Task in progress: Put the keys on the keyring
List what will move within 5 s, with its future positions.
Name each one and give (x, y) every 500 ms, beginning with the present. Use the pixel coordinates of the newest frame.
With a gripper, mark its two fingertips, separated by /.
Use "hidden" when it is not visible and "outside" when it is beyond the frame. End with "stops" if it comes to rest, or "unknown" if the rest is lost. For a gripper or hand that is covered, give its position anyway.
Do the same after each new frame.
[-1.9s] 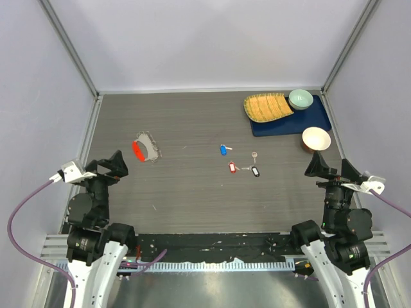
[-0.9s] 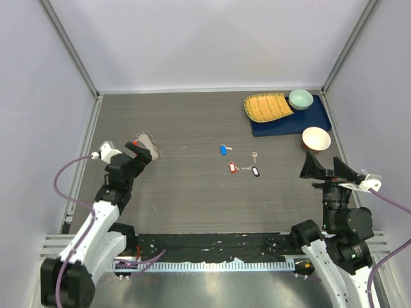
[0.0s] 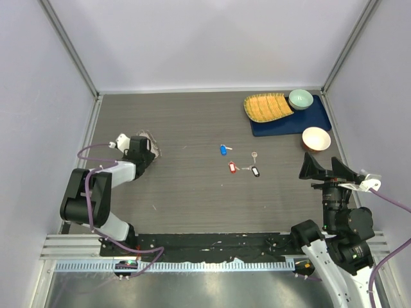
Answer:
metal keyring holder with red handle: (146, 147) (147, 146) (148, 147) (160, 173) (173, 181) (176, 177) stops
robot's left gripper: (147, 159)/(150, 155) (150, 160)/(153, 156) (155, 159)/(155, 159) (165, 186)/(165, 186) (179, 195)/(180, 195) (181, 187)/(195, 181) (149, 162)/(170, 154) (125, 159)/(149, 153) (120, 160)/(144, 154) (121, 161)/(145, 154) (124, 161)/(147, 155)
robot's right gripper: (308, 151)/(333, 156) (307, 151)/(333, 156) (307, 151)/(332, 156) (305, 152)/(330, 155) (286, 153)/(310, 150) (248, 161)/(266, 155) (219, 181)/(234, 174) (191, 182)/(196, 179) (189, 188)/(193, 187) (188, 190)/(191, 189) (188, 189)/(189, 189)

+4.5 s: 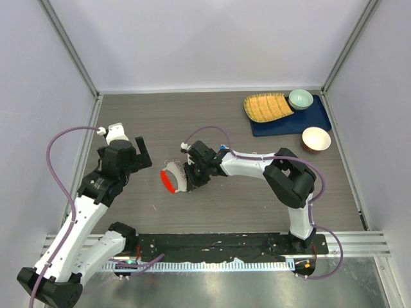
metal keyring holder with red handle: (176, 176) (176, 177) (176, 177) (176, 178) (182, 181) (195, 175) (191, 183) (185, 188) (183, 191) (185, 191) (189, 188)
robot's left gripper: (121, 161)/(145, 154) (124, 161)/(148, 155) (125, 162)/(149, 155) (128, 162)/(151, 156) (138, 156)/(159, 156) (162, 154)/(176, 165) (180, 163)/(185, 173) (185, 169)/(187, 175) stops
robot's right gripper: (188, 190)/(191, 189) (188, 189)/(189, 189) (186, 189)/(188, 189) (189, 190)/(189, 190) (185, 165)/(185, 165) (187, 160)/(187, 160) (189, 167)/(189, 167) (189, 169)/(189, 169) stops

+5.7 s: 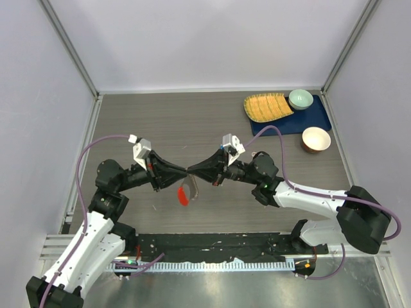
metal keyring holder with red handle: (187, 190) (186, 181) (175, 176) (175, 180) hidden (184, 190) stops
robot's left gripper: (186, 170)/(186, 172) (184, 172)/(184, 172) (180, 167)/(180, 167) (187, 178)/(187, 178) (187, 185)/(187, 185) stops
robot's right gripper: (187, 169)/(187, 169) (188, 171)/(188, 169) (202, 172)/(207, 164) (211, 176)/(221, 165) (214, 180)/(222, 170) (229, 165)/(237, 160) (235, 159)/(240, 157) (230, 157)/(234, 155) (229, 162)/(232, 160) (229, 163)/(231, 162) (230, 163)/(230, 163)

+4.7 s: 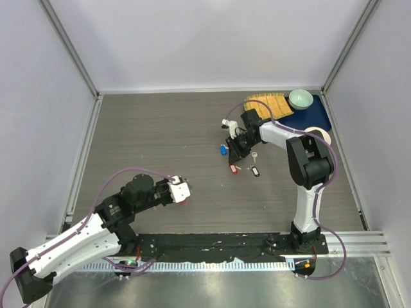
key with red tag: (234, 169) (234, 169) (215, 179) (203, 183) (199, 184) (198, 186) (197, 187) (197, 187) (196, 188) (198, 188) (200, 187)
robot's right gripper: (230, 163)/(231, 162) (230, 163)/(230, 163) (210, 173)/(210, 173) (201, 177)/(201, 177) (198, 179)/(198, 179) (197, 181)/(197, 181) (197, 183)/(197, 183) (196, 184)/(196, 184) (196, 185)/(196, 185) (196, 184)/(196, 184) (199, 183)/(199, 183)

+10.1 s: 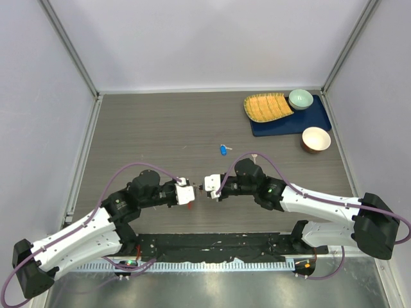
metal keyring holder with red handle: (192, 195) (193, 196) (194, 196) (196, 196) (200, 195) (200, 193) (201, 188) stops
key with red tag: (200, 189) (200, 190) (200, 190) (199, 189) (199, 188) (200, 185) (201, 181) (202, 180) (203, 180) (205, 180) (207, 179)
robot's left gripper: (194, 190)/(194, 190) (195, 192)/(195, 192) (196, 190)/(196, 190) (194, 187)/(194, 187) (195, 184)/(195, 184) (196, 180)/(196, 180) (196, 175)/(196, 175) (197, 175)/(197, 175) (200, 177)/(200, 177) (200, 177)/(200, 177) (195, 169)/(199, 174)
robot's right gripper: (199, 187)/(199, 187) (199, 190)/(199, 190) (199, 189)/(199, 189) (199, 188)/(199, 188) (199, 186)/(199, 186) (199, 184)/(199, 184) (206, 174)/(208, 169) (207, 175)/(207, 170) (204, 176)/(204, 173) (203, 176)/(203, 175) (205, 174)/(205, 174)

